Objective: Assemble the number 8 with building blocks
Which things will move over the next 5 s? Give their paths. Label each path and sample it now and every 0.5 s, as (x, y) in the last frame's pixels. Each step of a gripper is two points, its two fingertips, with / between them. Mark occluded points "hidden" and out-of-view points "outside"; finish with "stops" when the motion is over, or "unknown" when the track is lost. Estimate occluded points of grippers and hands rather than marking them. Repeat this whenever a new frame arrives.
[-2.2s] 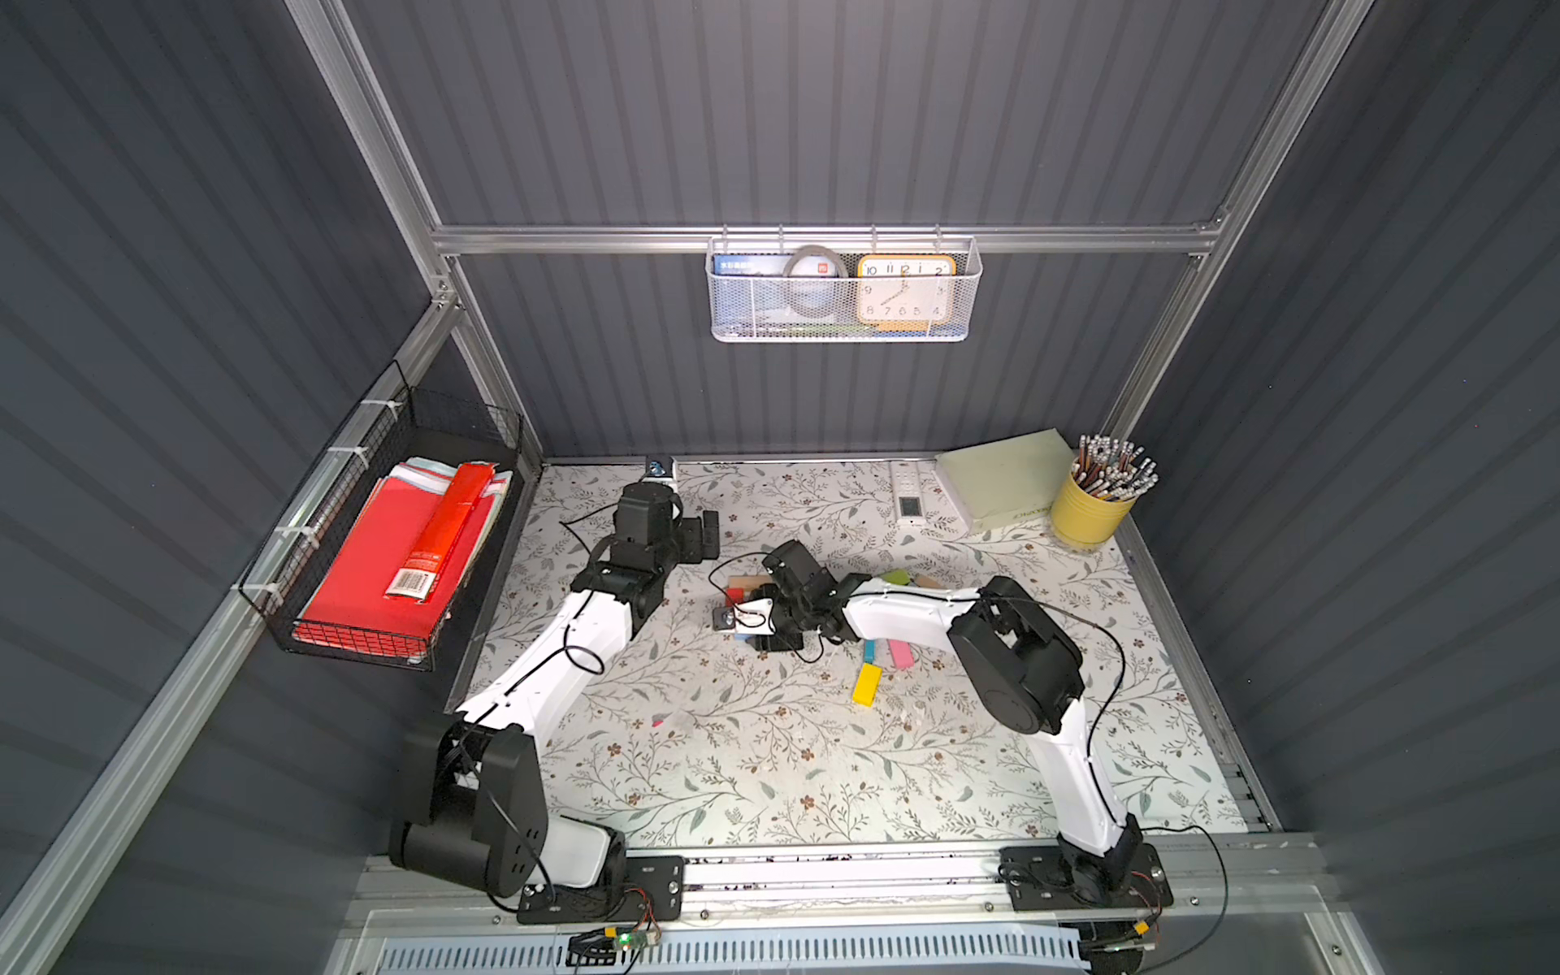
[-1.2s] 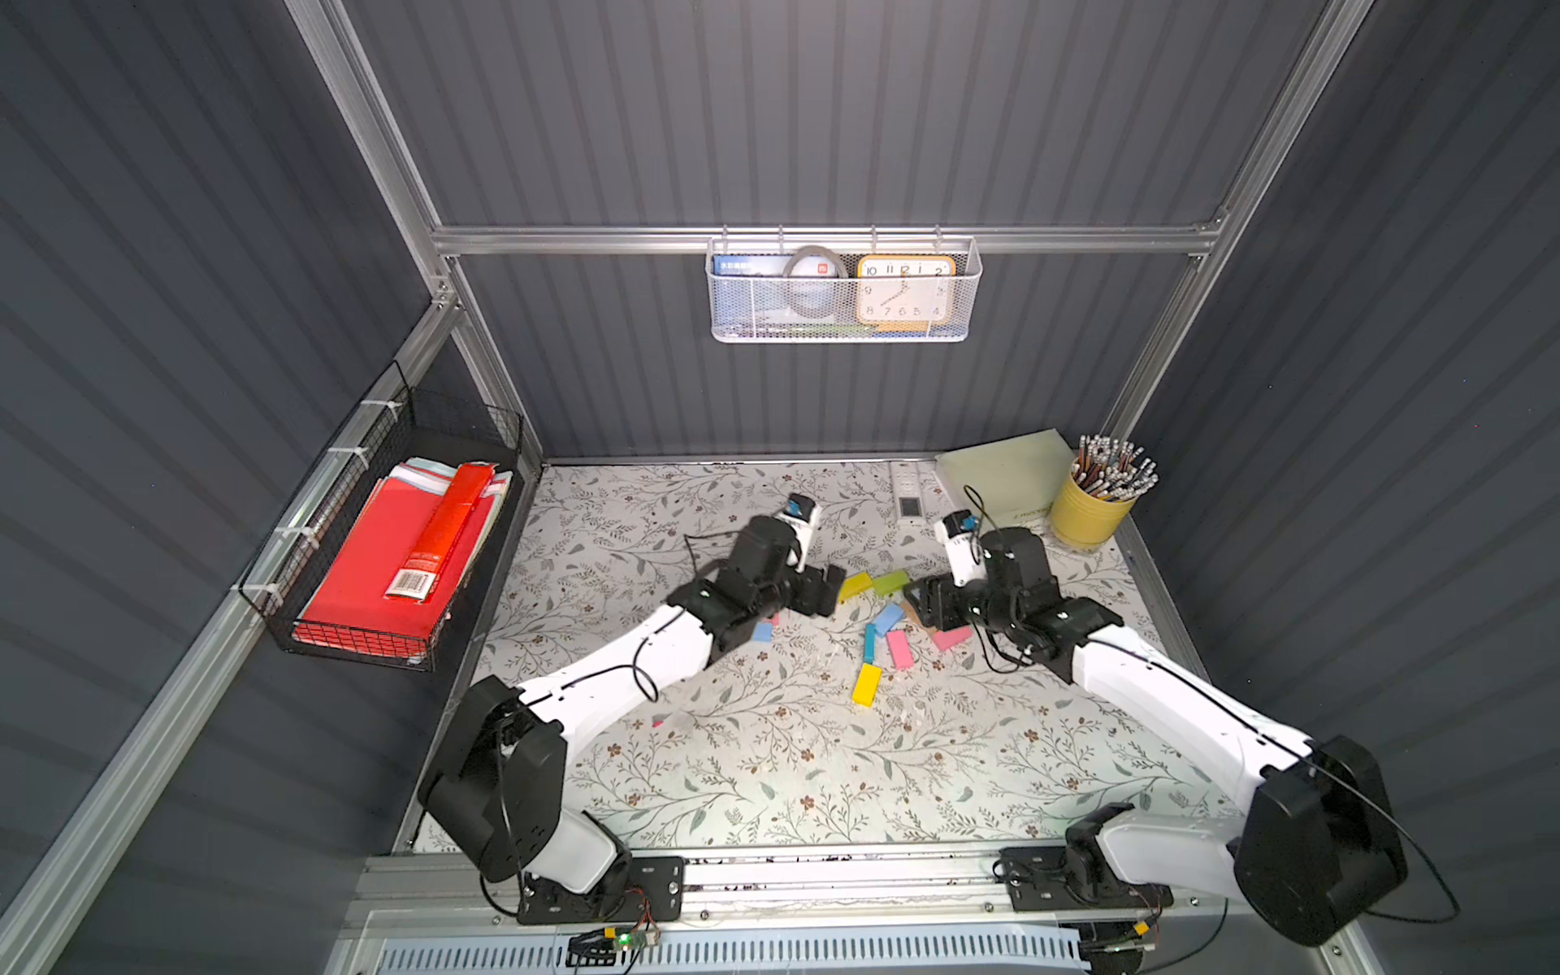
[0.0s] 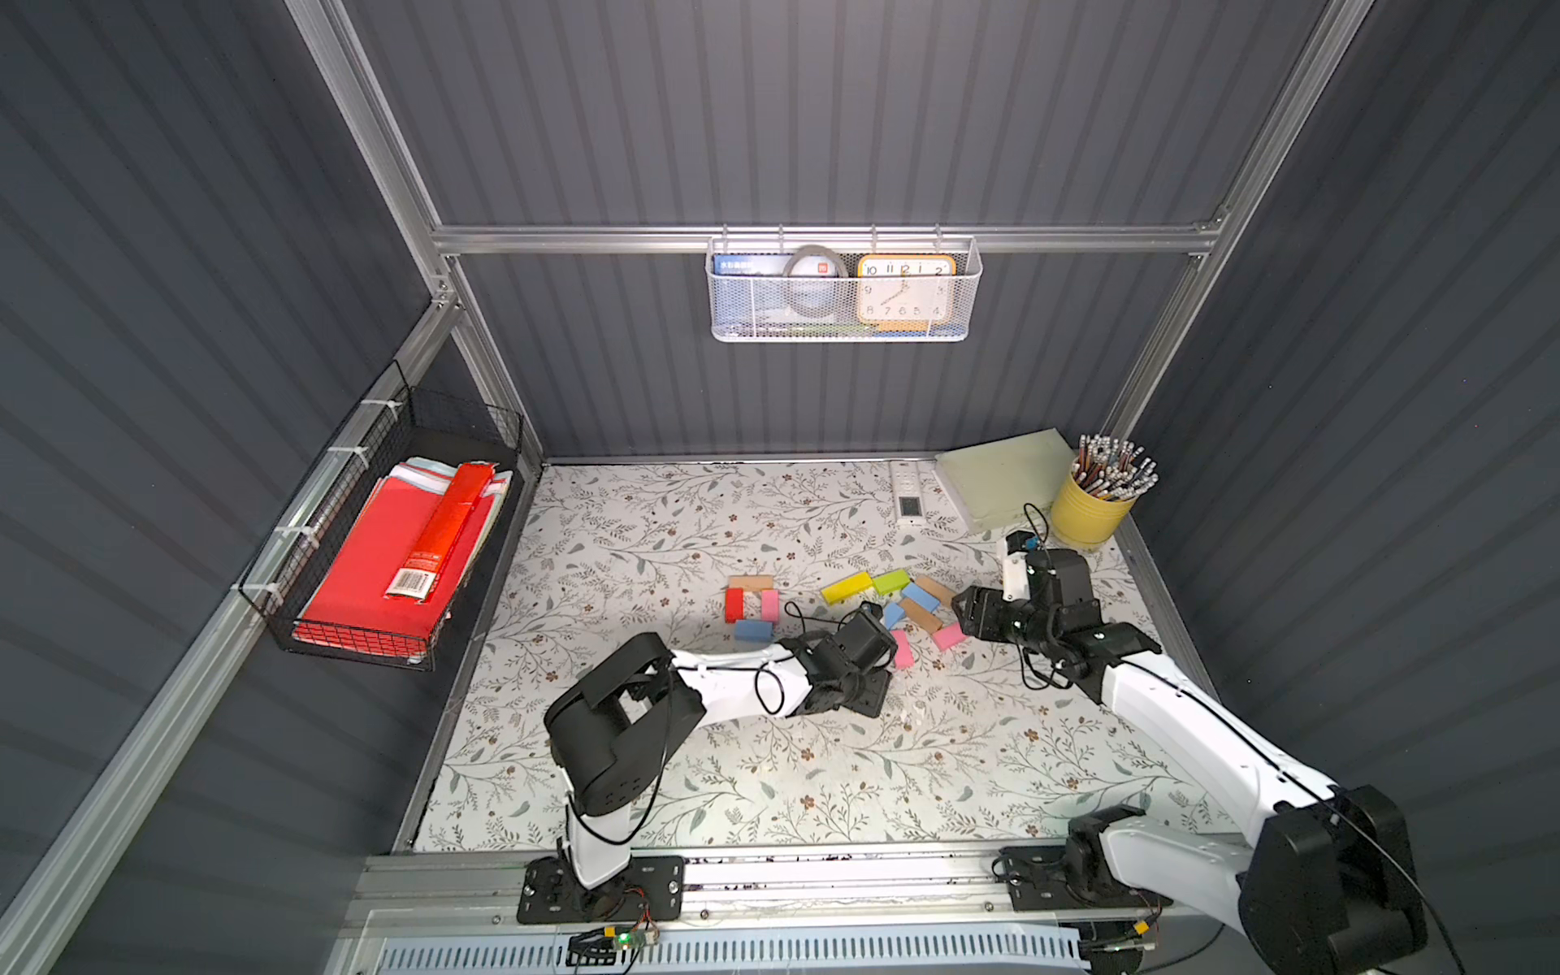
robot's left gripper: (849, 678)/(882, 692) (855, 679)/(872, 686) (771, 644)/(790, 646) (744, 643)/(762, 645) (740, 648)/(758, 650) (735, 660)/(756, 662) (713, 644)/(768, 647) (624, 538)/(685, 522) (610, 535)/(670, 523) stops
robot's right gripper: (954, 602)/(990, 607) (952, 607)/(989, 611) (945, 610)/(980, 614) (945, 608)/(980, 613) (944, 613)/(978, 617) (937, 615)/(970, 619) (899, 636)/(930, 632) (760, 655)/(796, 649) (721, 660)/(753, 656) (728, 662)/(748, 660) (719, 660)/(739, 660)

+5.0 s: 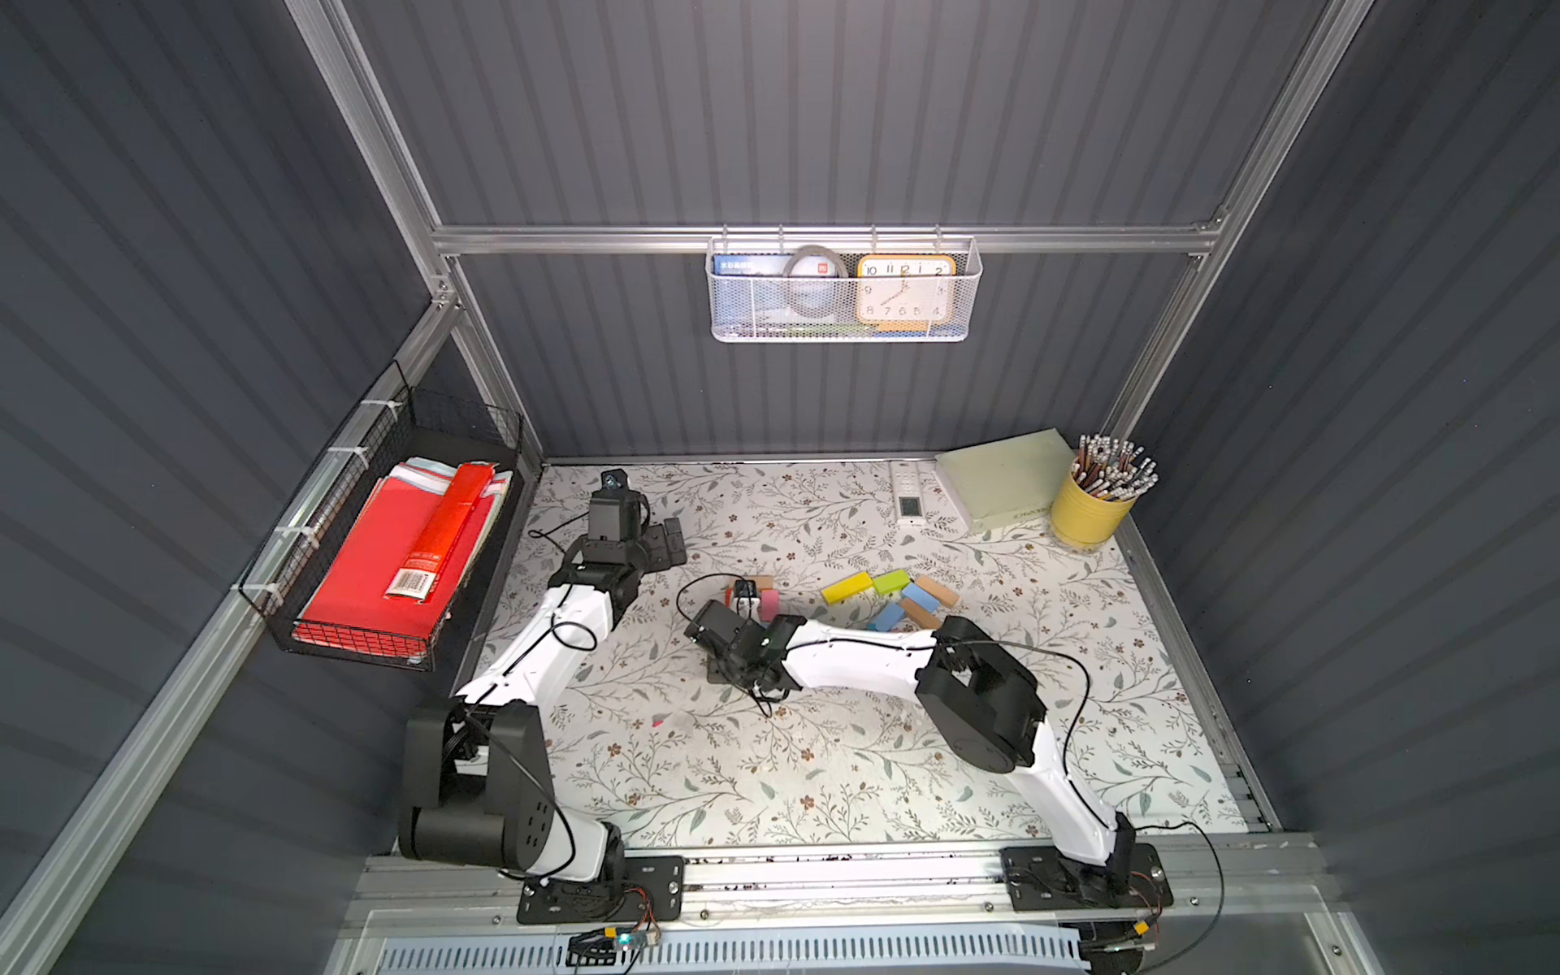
teal block: hidden hidden hidden (868, 643) (855, 650) (833, 661) (830, 664) (831, 665) hidden hidden hidden
robot's right gripper: (719, 660)/(739, 660) (707, 656)/(743, 658) (765, 586)/(805, 593) (854, 605)/(885, 613) (862, 637)/(878, 640) (830, 654)/(838, 656) (826, 654)/(855, 660) (810, 657)/(843, 659) (811, 661)/(835, 663) (814, 666)/(833, 668) (769, 665)/(788, 667)

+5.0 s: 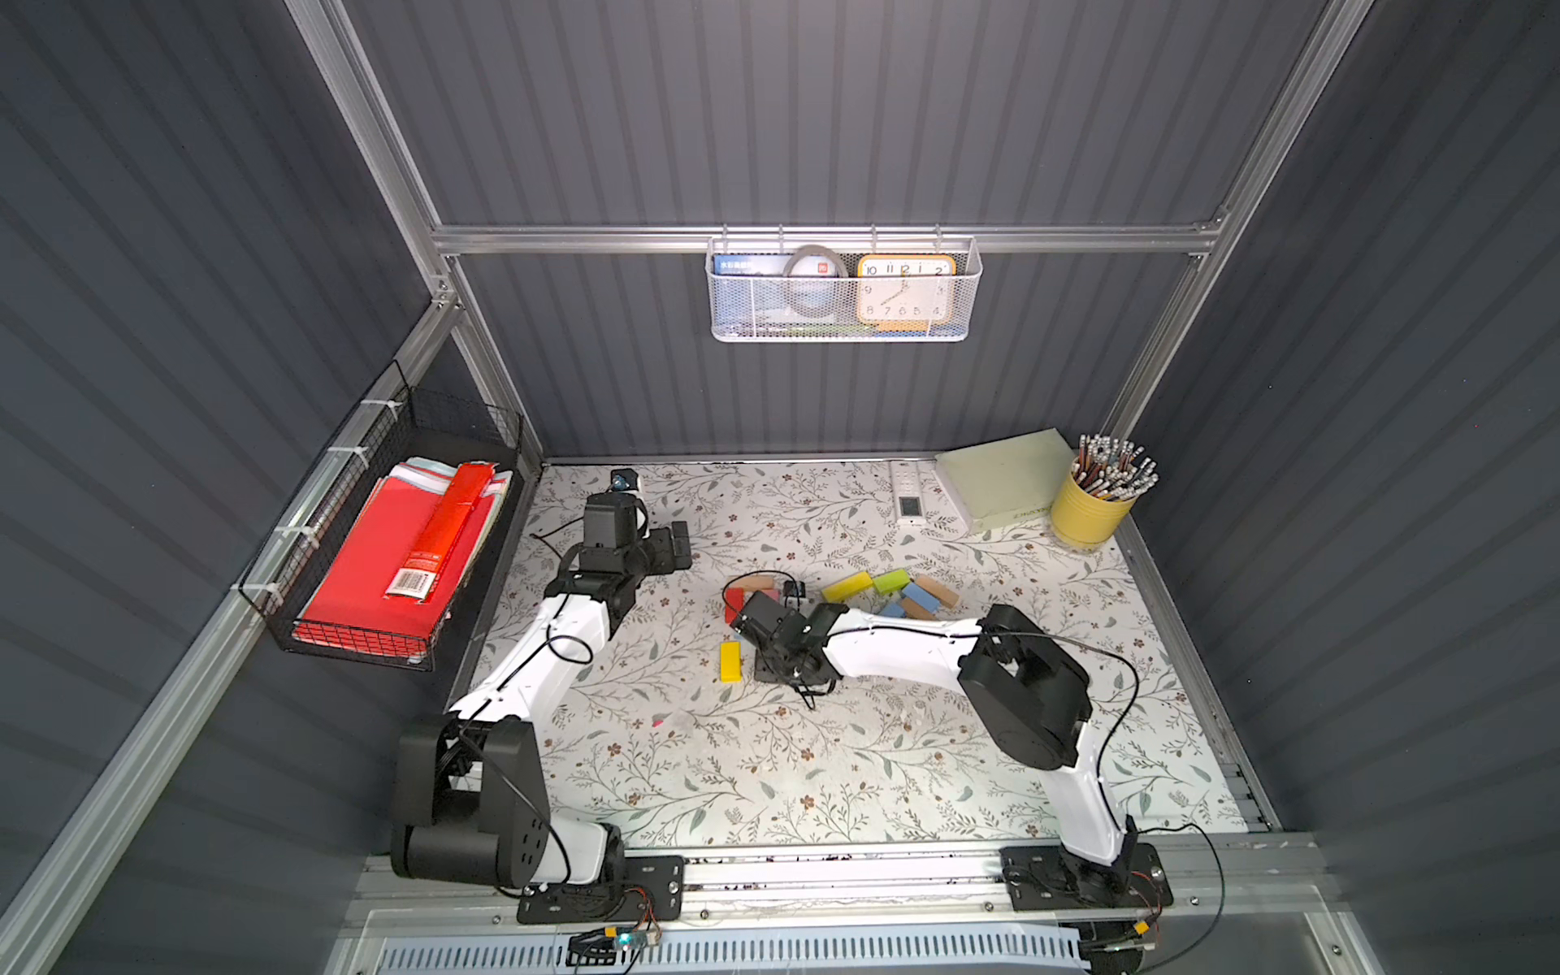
robot's right gripper: (769, 665)/(788, 667) (762, 667)/(783, 668) (747, 660)/(785, 661) (816, 576)/(857, 576) (850, 596)/(890, 592) (873, 616)/(908, 609) (885, 650)/(917, 644) (888, 648)/(912, 644) (890, 651)/(908, 647) (810, 640)/(822, 625) (755, 710)/(759, 689)

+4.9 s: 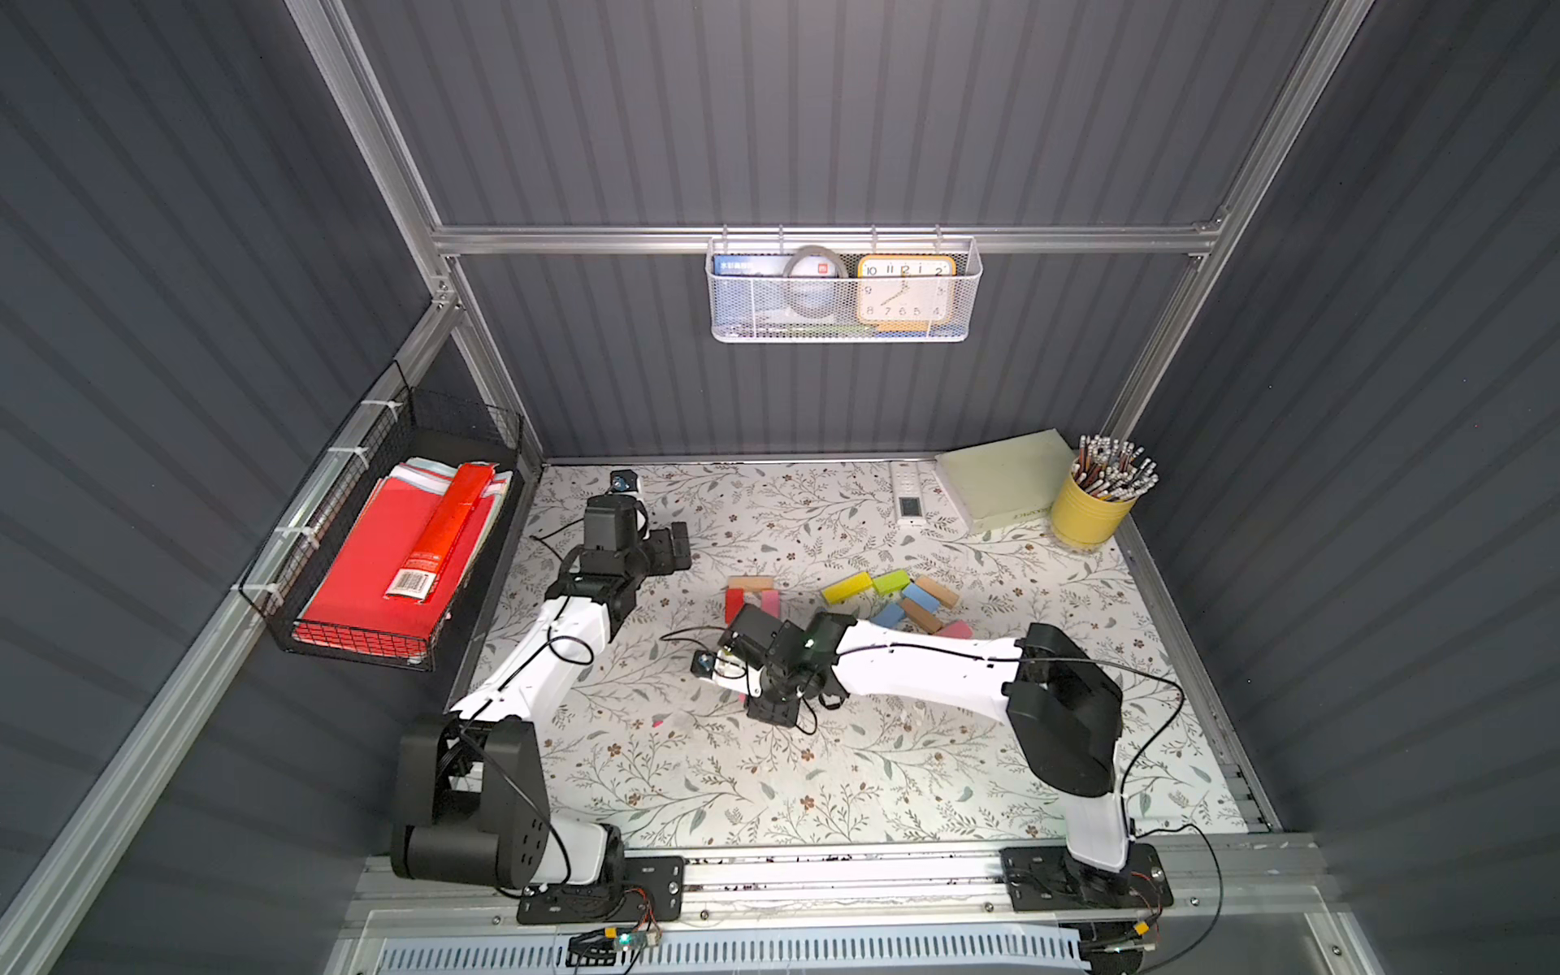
robot's right gripper: (757, 705)/(761, 684) (752, 727)/(753, 706) (749, 713)/(748, 692) (748, 709)/(746, 681) (749, 704)/(748, 681) (750, 704)/(749, 676) (750, 702)/(749, 668) (741, 692)/(744, 647) (773, 607)/(803, 571) (800, 593)/(845, 569) (832, 554)/(878, 549)

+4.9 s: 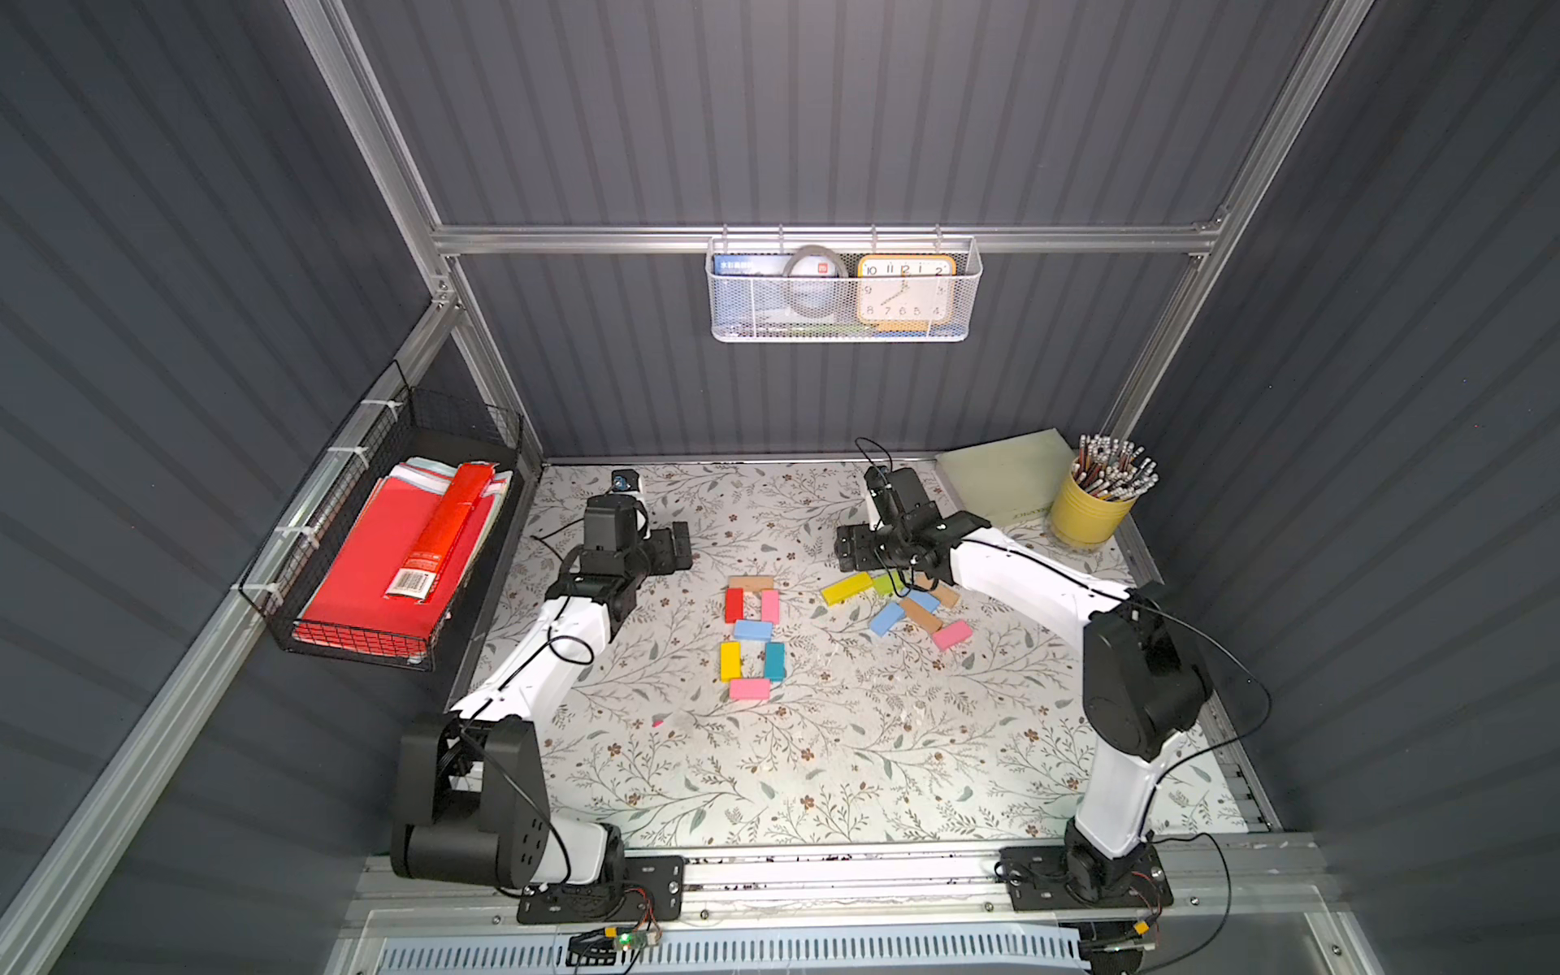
robot's left gripper: (626, 536)/(685, 531) (626, 536)/(685, 531) (626, 536)/(685, 531) (626, 536)/(685, 531) (626, 537)/(686, 533) (626, 537)/(685, 534) (625, 538)/(684, 534) (624, 539)/(684, 536) (624, 540)/(683, 536) (631, 540)/(689, 537) (764, 523)/(820, 540)
robot's right gripper: (834, 550)/(880, 545) (855, 569)/(898, 554) (842, 583)/(865, 549) (843, 603)/(848, 564) (836, 601)/(837, 564) (839, 605)/(840, 581) (838, 595)/(838, 579) (838, 586)/(837, 568) (831, 583)/(831, 549) (841, 513)/(871, 481) (917, 558)/(964, 552)

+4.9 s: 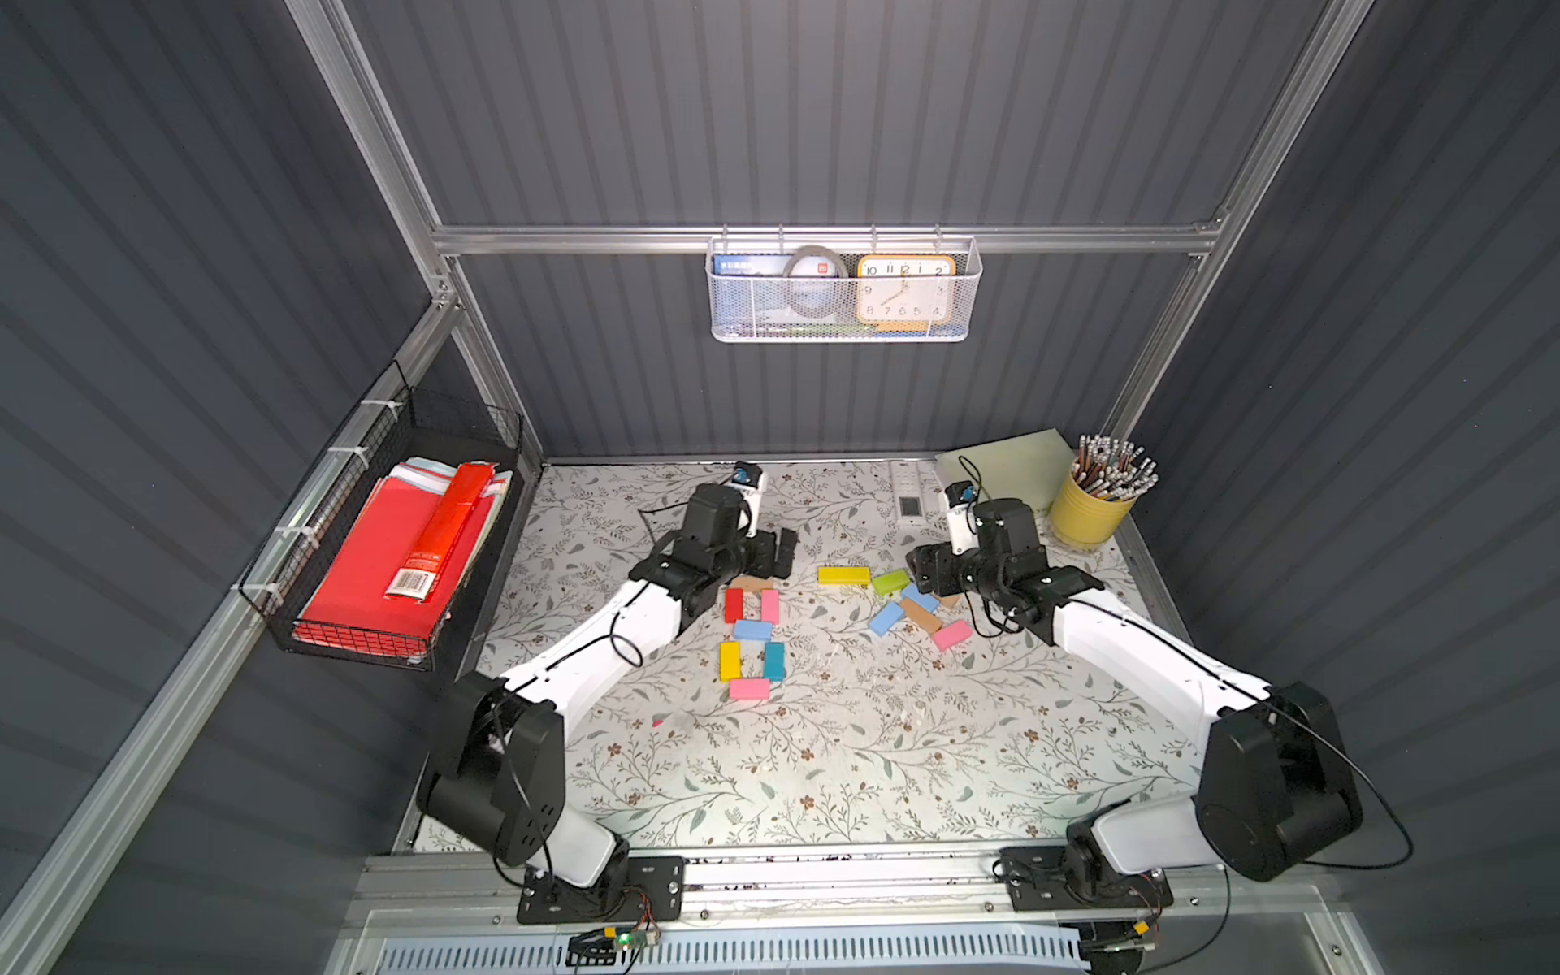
robot's left gripper: (742, 524)/(798, 538) (867, 570)/(913, 597) (869, 596)/(908, 618) (870, 605)/(905, 625) (876, 611)/(904, 628) (881, 615)/(897, 624) (847, 606)/(862, 611) (816, 585)/(832, 587) (816, 590)/(832, 592) stops
robot's right gripper: (909, 558)/(955, 549) (974, 565)/(1022, 574) (979, 575)/(1025, 586) (977, 580)/(1023, 591) (978, 580)/(1024, 592) (977, 584)/(1023, 595) (980, 585)/(1024, 597) (991, 587)/(1036, 599) (985, 587)/(1030, 599) stops

